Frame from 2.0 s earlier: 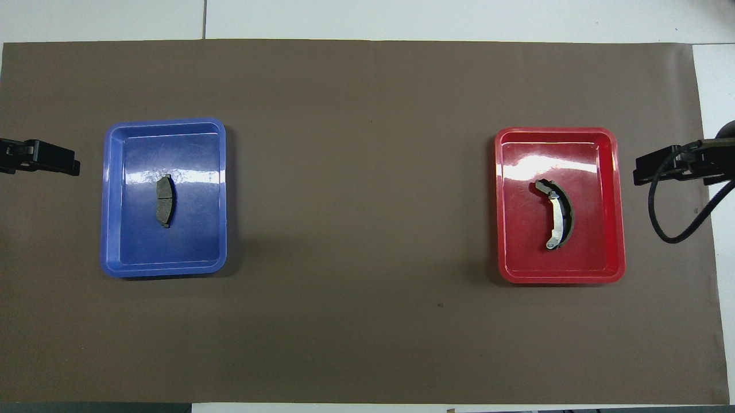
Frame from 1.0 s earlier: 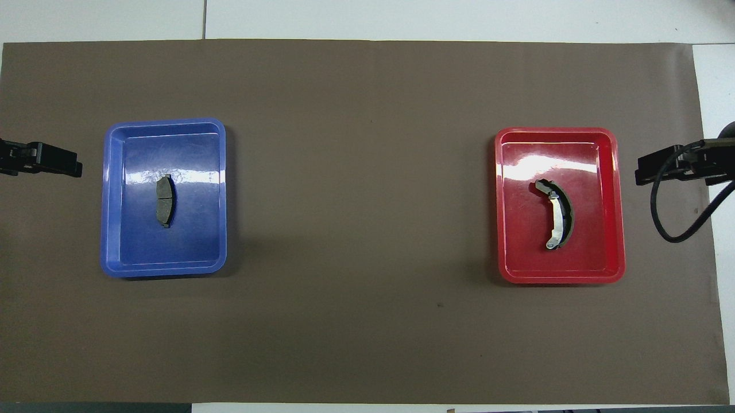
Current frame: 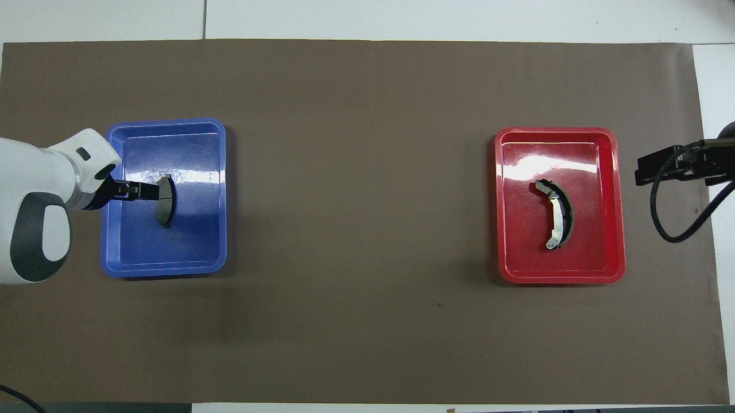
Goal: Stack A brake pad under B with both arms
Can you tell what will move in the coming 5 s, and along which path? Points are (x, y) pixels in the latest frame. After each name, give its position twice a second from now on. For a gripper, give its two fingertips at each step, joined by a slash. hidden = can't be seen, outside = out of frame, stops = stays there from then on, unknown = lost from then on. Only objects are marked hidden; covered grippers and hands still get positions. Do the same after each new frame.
small dark grey brake pad: (165, 201) (165, 201) (165, 201) (169, 186) (232, 183) (307, 195) (345, 205) stops
curved black and silver brake shoe: (557, 213) (557, 213) (557, 213) (557, 213) (557, 213) (557, 213) (557, 213) (555, 199) (512, 188) (452, 192) hidden
robot's left gripper: (150, 191)/(105, 189) (175, 200)/(135, 198) (172, 195)/(151, 195) (163, 183)/(147, 183) (235, 174)/(218, 175) (321, 185)/(304, 186) (357, 201)/(341, 201) (365, 195)/(328, 197) (273, 171)/(228, 177) (153, 172)/(103, 173) (84, 174)/(26, 176)
robot's right gripper: (708, 176)/(641, 177) (652, 181)/(597, 183) (600, 198)/(557, 204) (587, 205)/(547, 211) (583, 211)/(544, 217) (575, 206)/(550, 210) (571, 205)/(554, 207) (583, 190)/(564, 193) (533, 175)/(514, 179) (437, 184)/(417, 187) (376, 185)/(357, 187)

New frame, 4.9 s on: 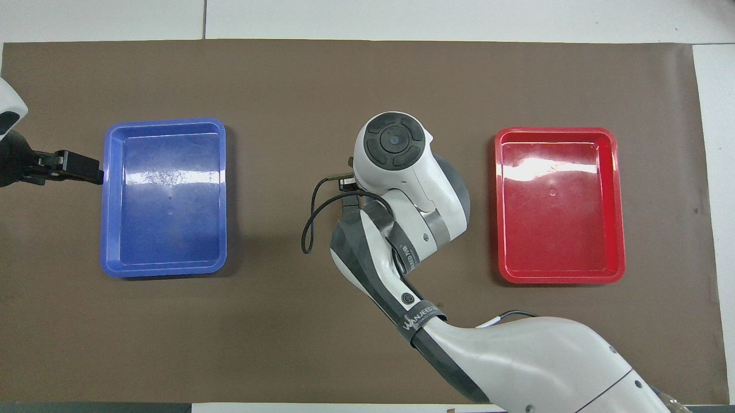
robot's left gripper: (92, 175)/(36, 176) (76, 181)/(17, 183) stops
robot's right gripper: (384, 185)/(366, 187) (372, 189)/(354, 191) (375, 193)/(357, 196) (371, 193)/(354, 195) (372, 195)/(354, 198) (369, 199)/(352, 202) (372, 198)/(346, 203) (423, 169)/(379, 170) (548, 144)/(497, 137) (643, 161)/(586, 152) (708, 186)/(642, 182)

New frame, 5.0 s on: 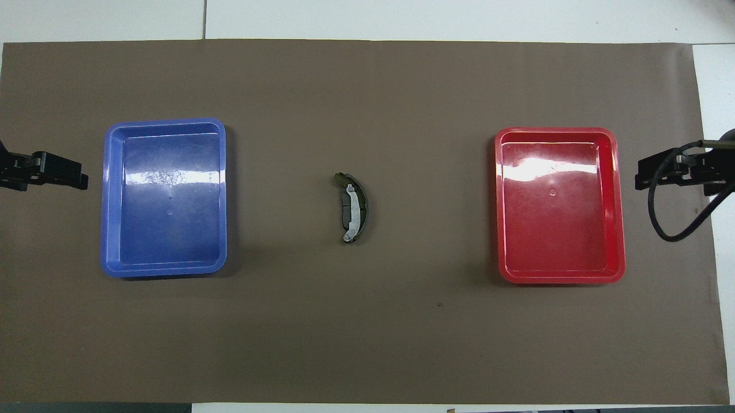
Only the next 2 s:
robot's right gripper: (707, 186)/(641, 181) (701, 187)/(635, 185) (721, 180)/(654, 183) (725, 182)/(659, 189) (725, 182)/(658, 189)

